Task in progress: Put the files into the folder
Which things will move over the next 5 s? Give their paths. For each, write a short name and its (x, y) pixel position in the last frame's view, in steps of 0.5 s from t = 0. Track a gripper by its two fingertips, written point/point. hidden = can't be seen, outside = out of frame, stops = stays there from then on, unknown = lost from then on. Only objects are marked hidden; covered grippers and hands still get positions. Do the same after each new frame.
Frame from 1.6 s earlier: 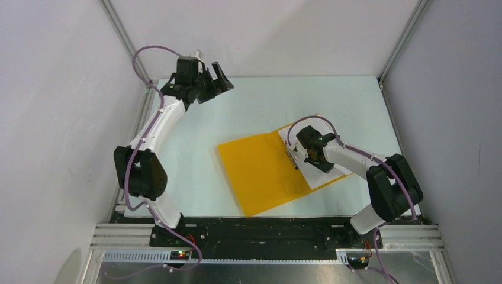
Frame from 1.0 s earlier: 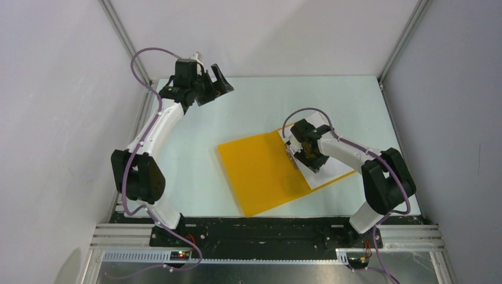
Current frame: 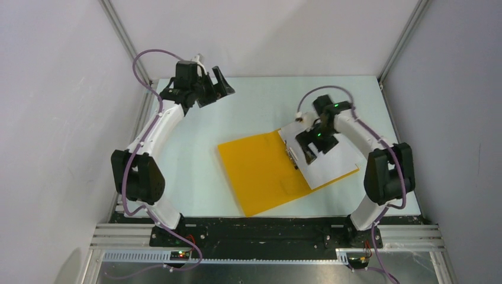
white paper sheets: (318, 149) (318, 149) (317, 149) (313, 153) (310, 155) stops
robot's left gripper: (216, 99)/(233, 91) (200, 144)/(217, 135) (219, 164)/(234, 158) (225, 152)/(236, 148) (228, 144)/(235, 142) (221, 140)/(235, 135) (219, 157)/(233, 152) (224, 157)/(234, 153) stops
robot's right gripper: (309, 162)/(323, 153) (337, 135)/(352, 134) (338, 138)/(352, 138) (329, 151)/(341, 151) (323, 154)/(338, 152) (324, 124)/(336, 116) (295, 128)/(296, 113) (288, 137)/(283, 121) (285, 145)/(279, 130) (282, 143)/(278, 128) (315, 135)/(328, 128)

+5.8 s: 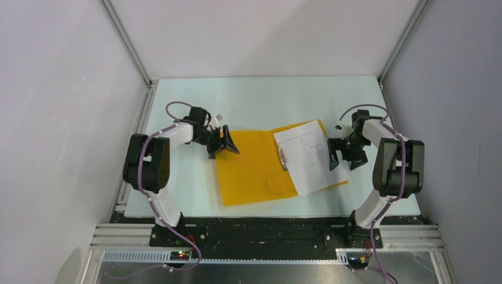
robot's left gripper: (228, 158)/(239, 152) (230, 160)/(241, 154) (226, 159)/(240, 151) (212, 114)/(230, 112) (259, 136)/(272, 131) (280, 139)/(291, 134) (282, 141)/(292, 136) (287, 147)/(297, 144) (248, 117)/(262, 113) (200, 158)/(218, 150) (214, 132)/(231, 127)
robot's right gripper: (331, 169)/(350, 169) (323, 175)/(343, 176) (326, 174)/(347, 176) (317, 148)/(327, 146) (312, 155)/(312, 155) (312, 156)/(312, 156) (312, 156)/(312, 156) (311, 156)/(311, 156) (310, 140)/(321, 141) (308, 149)/(320, 151) (282, 145)/(286, 148)

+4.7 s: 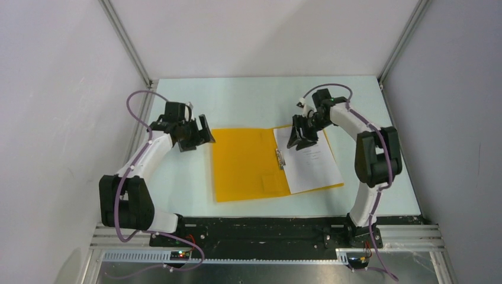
robot's left gripper: (197, 148)/(214, 141) (236, 134)/(249, 131) (270, 144)/(276, 142) (274, 148)/(278, 147) (274, 151)/(276, 150) stops
robot's right gripper: (288, 147)/(297, 149) (278, 147)/(282, 148) (287, 149)/(291, 151) (287, 150)/(290, 152) (280, 152)/(284, 154) (277, 152)/(281, 155) (277, 153)/(278, 154) (279, 158)/(280, 159) (279, 163)/(280, 163) stops

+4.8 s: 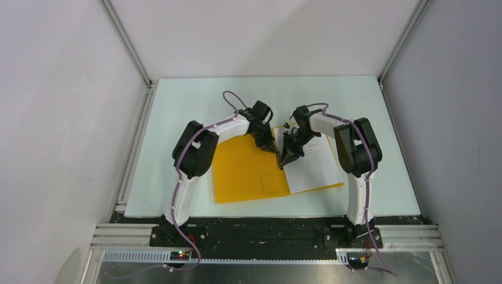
white paper sheets: (307, 157) (307, 157) (307, 157) (306, 158) (306, 160) (306, 161) (306, 161) (301, 161) (288, 160) (281, 159) hidden
robot's left gripper: (274, 152)/(276, 151) (274, 152)/(276, 151) (275, 152)/(276, 151) (275, 152)/(277, 151) (275, 152)/(277, 151) (260, 133)/(275, 129) (198, 156)/(215, 149) (221, 143)/(234, 137) (260, 114)/(272, 118) (291, 124)/(302, 127) (298, 121)/(310, 125)
robot's right gripper: (281, 166)/(281, 166) (282, 166)/(282, 166) (282, 167)/(282, 167) (282, 168)/(282, 168) (276, 166)/(280, 167) (293, 147)/(300, 149) (322, 148)/(337, 152) (318, 153)/(333, 158) (297, 151)/(309, 157) (321, 136)/(332, 145) (343, 124)/(356, 134)

